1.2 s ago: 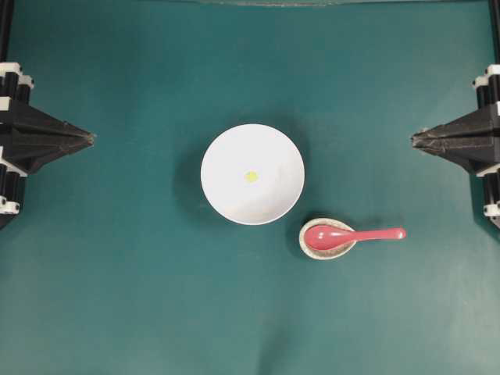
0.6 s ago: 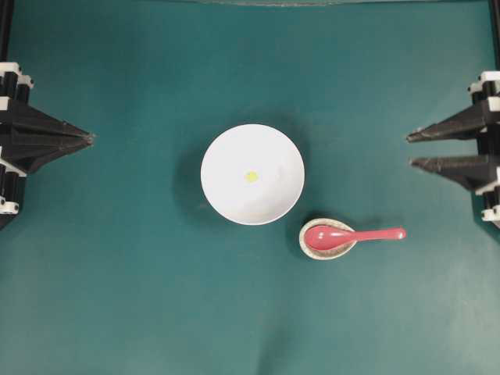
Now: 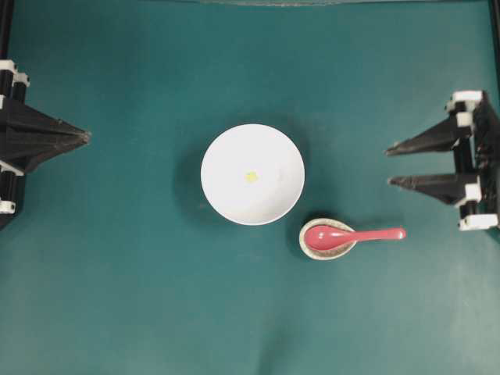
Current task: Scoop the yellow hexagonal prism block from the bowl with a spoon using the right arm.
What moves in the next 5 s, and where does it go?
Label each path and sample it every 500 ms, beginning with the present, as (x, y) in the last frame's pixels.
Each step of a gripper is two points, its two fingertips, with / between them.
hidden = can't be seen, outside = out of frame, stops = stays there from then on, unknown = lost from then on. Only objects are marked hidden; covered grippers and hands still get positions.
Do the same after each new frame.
red spoon: (349, 237) (349, 237) (349, 237) (349, 237) (349, 237) (349, 237) (349, 237) (349, 235) (348, 232) (342, 221) (322, 186)
robot's left gripper: (78, 124)/(77, 133) (80, 125)/(80, 135) (80, 125)/(80, 134) (82, 126)/(81, 135) (83, 126)/(82, 135) (84, 127)/(84, 136) (87, 128)/(86, 137) stops
robot's right gripper: (397, 194)/(392, 142) (389, 222)/(381, 175) (383, 239)/(376, 195) (373, 246)/(368, 204) (372, 253)/(368, 211) (369, 254)/(366, 213) (370, 254)/(366, 213) (368, 248)/(366, 220) (369, 249)/(366, 222) (365, 234)/(363, 207) (344, 198)/(346, 172)

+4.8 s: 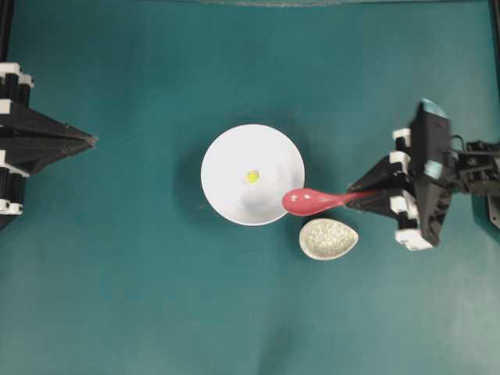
red spoon: (327, 200) (315, 168) (301, 163) (294, 166) (279, 166) (263, 166) (249, 165) (247, 160) (251, 146) (258, 130) (263, 117)
yellow hexagonal block: (252, 177) (252, 177) (252, 177) (252, 177) (241, 174) (228, 170) (218, 166) (217, 162) (224, 147) (233, 131) (241, 117)
robot's right gripper: (351, 212)/(351, 186) (336, 178)/(339, 152) (318, 171)/(322, 146) (309, 172)/(314, 148) (301, 180)/(306, 156) (278, 178)/(283, 154) (259, 170)/(264, 146) (257, 167)/(263, 143) (259, 149)/(264, 121) (291, 133)/(295, 103) (291, 133)/(296, 103)

